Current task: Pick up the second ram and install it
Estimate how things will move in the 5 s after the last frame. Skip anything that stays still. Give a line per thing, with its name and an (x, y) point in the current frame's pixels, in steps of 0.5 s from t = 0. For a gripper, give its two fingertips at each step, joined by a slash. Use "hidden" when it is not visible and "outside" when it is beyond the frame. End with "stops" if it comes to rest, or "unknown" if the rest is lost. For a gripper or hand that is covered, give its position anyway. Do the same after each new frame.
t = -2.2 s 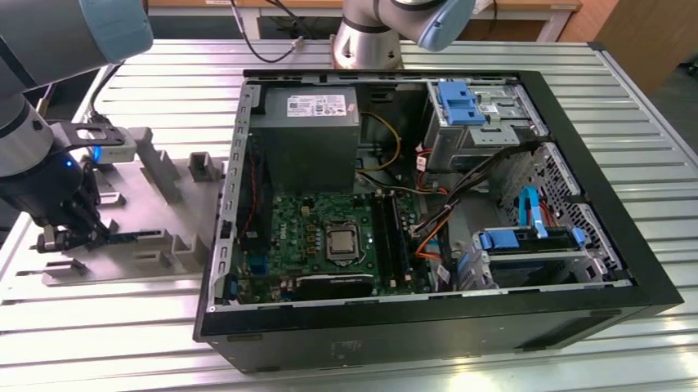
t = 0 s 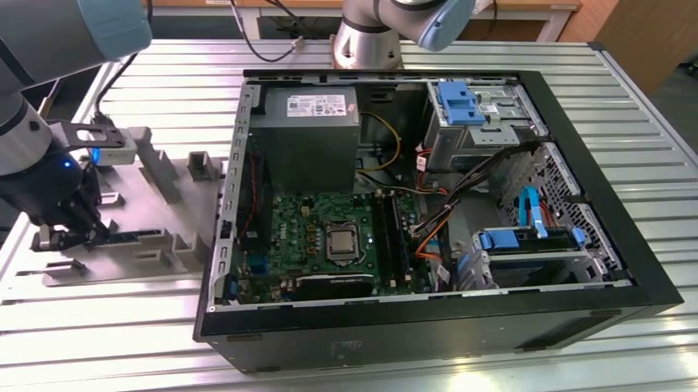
RAM stick: (117, 238) (117, 238) (117, 238) (117, 238) (117, 238) (116, 238) (113, 234) (108, 230) (103, 224) (96, 218) (89, 210)
gripper: (109, 248)/(108, 250) (109, 247)/(108, 249) (109, 247)/(108, 249) (109, 247)/(108, 249) (108, 247)/(108, 249) (108, 247)/(108, 249) (106, 245)/(105, 246) (101, 240)/(100, 242) (95, 235)/(95, 237) (90, 230)/(90, 231) (83, 223)/(83, 224)

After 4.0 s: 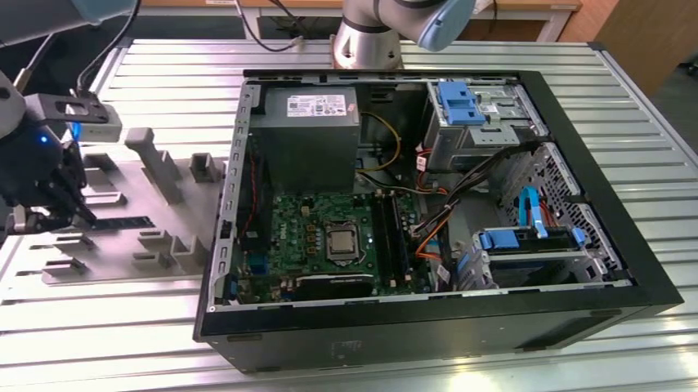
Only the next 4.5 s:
RAM stick: (103, 224) (96, 218) (89, 210) (80, 201) (71, 192) (63, 183) (55, 175) (48, 167) (41, 159) (34, 151)
gripper: (95, 235)/(95, 237) (90, 230)/(90, 231) (83, 223)/(83, 224) (74, 214)/(74, 215) (65, 204)/(64, 206) (56, 196)/(56, 198) (49, 188)/(48, 190) (42, 182)/(42, 184) (38, 178)/(37, 179) (29, 169)/(28, 171)

